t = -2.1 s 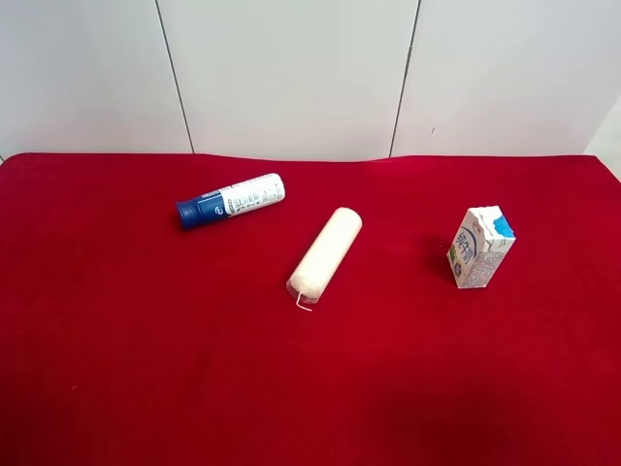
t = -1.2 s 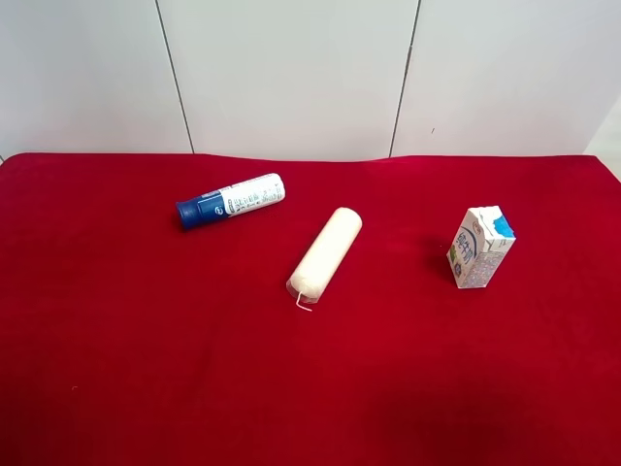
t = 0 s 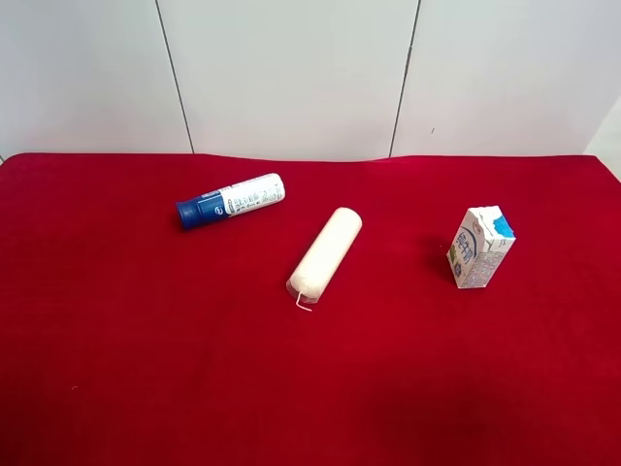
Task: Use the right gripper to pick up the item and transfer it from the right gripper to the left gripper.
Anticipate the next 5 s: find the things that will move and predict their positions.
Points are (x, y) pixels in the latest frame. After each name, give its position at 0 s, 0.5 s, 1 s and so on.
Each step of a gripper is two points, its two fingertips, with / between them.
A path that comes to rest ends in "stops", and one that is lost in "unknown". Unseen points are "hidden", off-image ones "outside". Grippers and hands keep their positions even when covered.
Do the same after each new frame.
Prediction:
white and blue milk carton: (481, 248) (481, 248) (481, 248) (481, 248) (481, 248) (482, 247) (483, 246) (485, 231) (491, 191) (439, 197) (385, 216)
right gripper: outside outside (519, 188)/(598, 186) (473, 212)/(556, 210) (457, 231)/(532, 228) (463, 239)/(522, 233) (478, 237)/(513, 227) (481, 222)/(515, 210) (488, 182)/(521, 167) (436, 187)/(452, 170) (385, 207)/(394, 185)

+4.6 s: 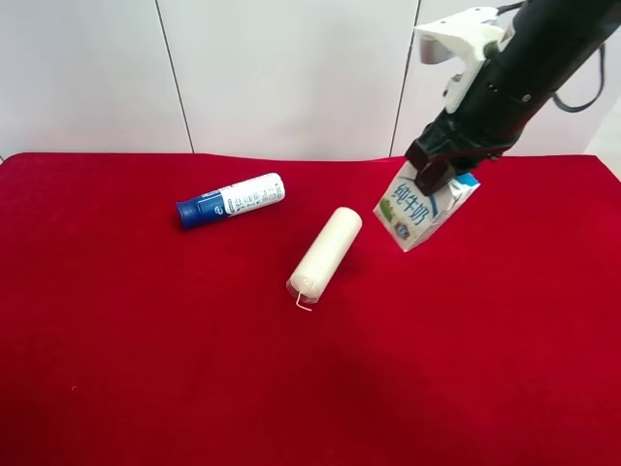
white and blue milk carton: (426, 202) (369, 221) (315, 240) (294, 260) (272, 278) (239, 273) (207, 252) (192, 241) (200, 241) (211, 243) (214, 241)
left gripper: outside outside outside outside (152, 366)/(137, 263) (171, 360)/(159, 257) (175, 355)/(161, 253) (184, 334)/(165, 250) (190, 311)/(170, 255) (193, 294)/(175, 261) (195, 293)/(176, 260)
right gripper: (423, 191)/(437, 174) (371, 213)/(377, 190) (321, 234)/(322, 206) (302, 251)/(305, 214) (282, 266)/(288, 221) (254, 259)/(259, 210) (223, 239)/(230, 188) (208, 227)/(215, 176) (202, 239)/(207, 168) (201, 257)/(203, 161) (243, 267)/(240, 164)

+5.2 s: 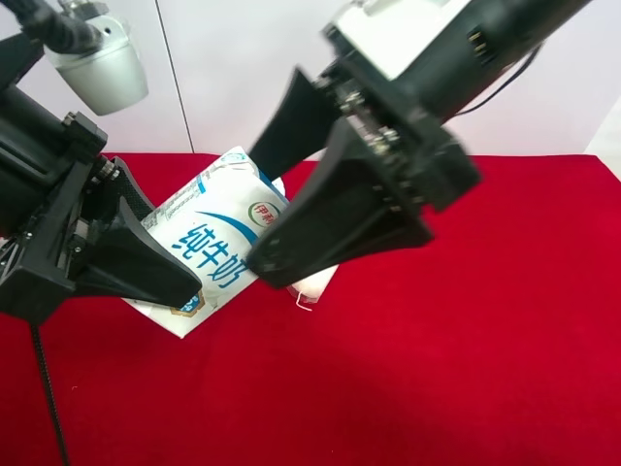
white and blue milk carton: (214, 241) (216, 240) (217, 238) (217, 237) (218, 236) (219, 232) (218, 234) (214, 245) (209, 256) (203, 269) (199, 281)
left gripper: (195, 292)/(177, 259) (196, 290)/(178, 258) (196, 288)/(179, 256) (197, 287)/(180, 255) (197, 286)/(180, 254) (199, 282)/(182, 251) (202, 281)/(184, 250) (203, 285)/(186, 257) (205, 290)/(188, 263) (208, 296)/(188, 269) (212, 304)/(180, 267)
right gripper: (256, 271)/(252, 165) (410, 229)/(423, 127) (535, 311)/(557, 198) (583, 463)/(602, 362) (587, 464)/(603, 402) (587, 464)/(603, 400) outside outside outside outside outside

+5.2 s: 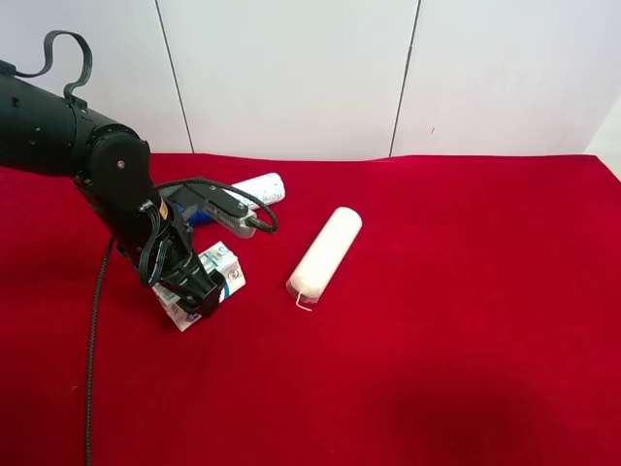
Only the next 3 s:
left gripper: (213, 310)/(172, 262) (187, 269)/(153, 229) (70, 236)/(35, 182) outside outside outside outside

